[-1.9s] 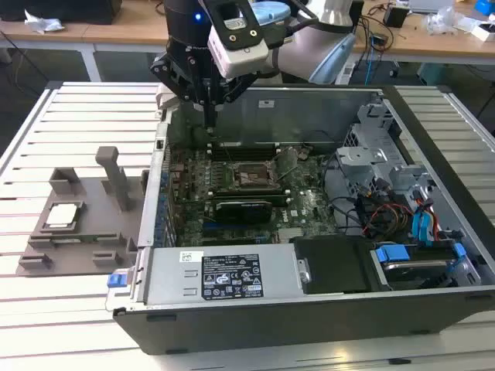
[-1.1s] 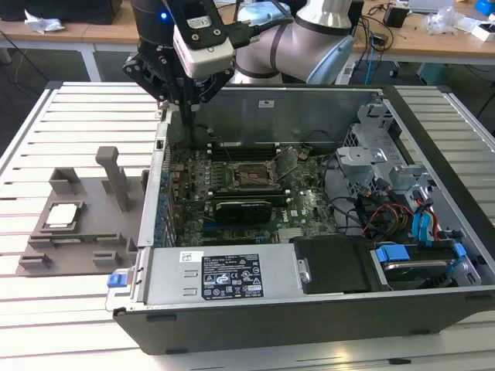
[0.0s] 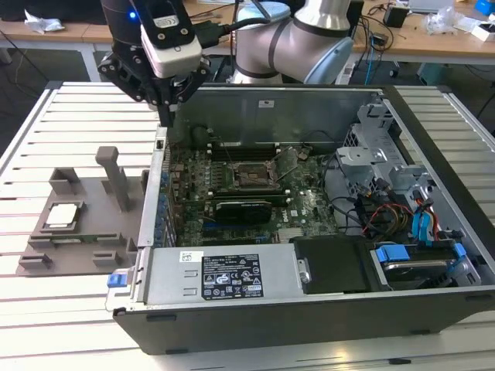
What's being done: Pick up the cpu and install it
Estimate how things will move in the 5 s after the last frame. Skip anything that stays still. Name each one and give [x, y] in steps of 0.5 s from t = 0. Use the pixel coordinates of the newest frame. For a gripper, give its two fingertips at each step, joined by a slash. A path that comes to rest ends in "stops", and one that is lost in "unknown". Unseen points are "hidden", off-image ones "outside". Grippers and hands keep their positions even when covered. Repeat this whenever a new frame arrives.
gripper: [173, 128]/[172, 128] [164, 128]/[163, 128] [157, 128]/[156, 128] [150, 128]/[149, 128] [140, 128]/[140, 128] [131, 128]/[131, 128] [127, 128]/[126, 128] [122, 128]/[122, 128] [117, 128]/[117, 128] [114, 128]/[114, 128] [110, 128]/[109, 128]

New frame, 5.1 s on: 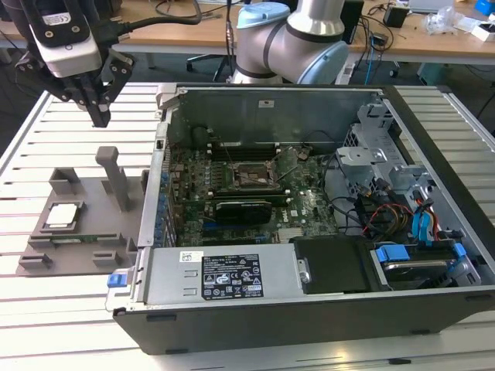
gripper: [109, 128]/[108, 128] [104, 128]/[103, 128] [100, 128]/[100, 128] [97, 129]/[96, 129] [92, 129]/[91, 129] [85, 129]/[84, 129] [79, 129]/[79, 129] [74, 129]/[74, 129] [70, 129]/[69, 129] [65, 129]/[65, 129] [61, 129]/[61, 129]

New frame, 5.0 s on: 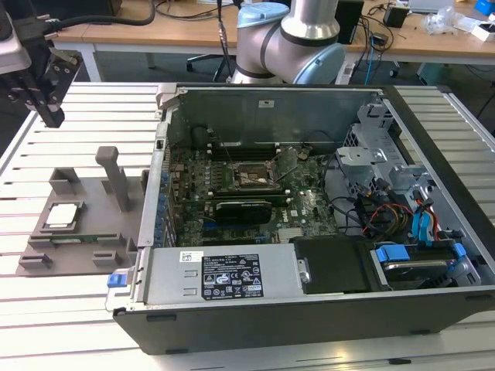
gripper: [61, 129]/[61, 129] [57, 129]/[57, 129] [53, 129]/[53, 129] [49, 129]/[49, 129] [43, 129]/[43, 129] [39, 129]/[39, 129] [34, 129]/[34, 129] [29, 129]/[29, 129] [21, 129]/[20, 129] [15, 129]/[15, 129] [10, 129]/[10, 129]

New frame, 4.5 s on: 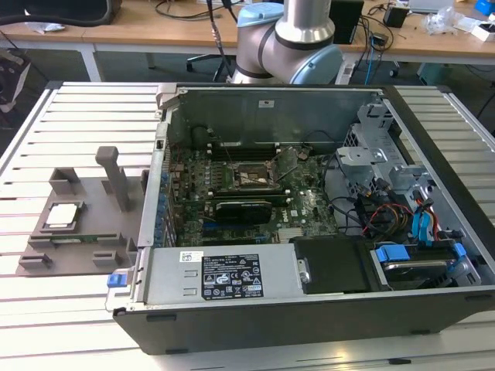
gripper: [15, 129]/[15, 129] [10, 129]/[10, 129] [7, 130]/[6, 129] [2, 130]/[1, 130] outside outside stops

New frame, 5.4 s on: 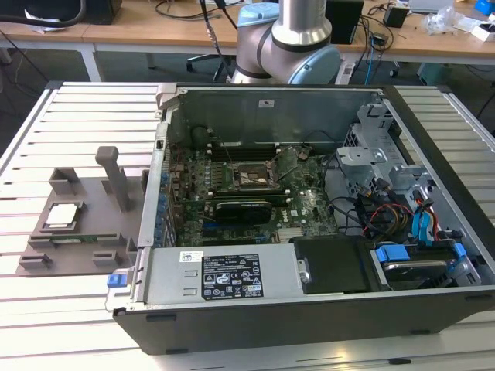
gripper: outside [6, 129]/outside [8, 128]/outside [9, 129]/outside [10, 131]/outside [11, 132]/outside [12, 134]/outside [12, 135]/outside [13, 136]/outside stops

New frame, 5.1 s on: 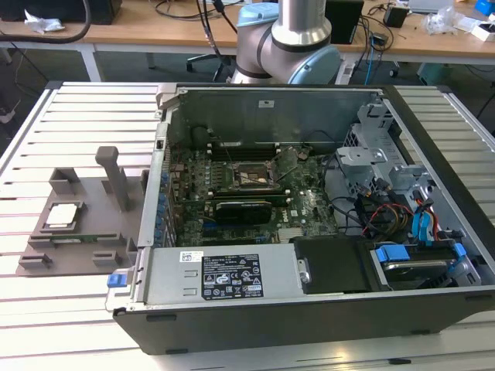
gripper: [15, 139]/outside [16, 141]/outside [17, 142]/outside [18, 143]/outside [18, 144]/outside [19, 145]/outside [20, 146]/outside [20, 147]/outside stops

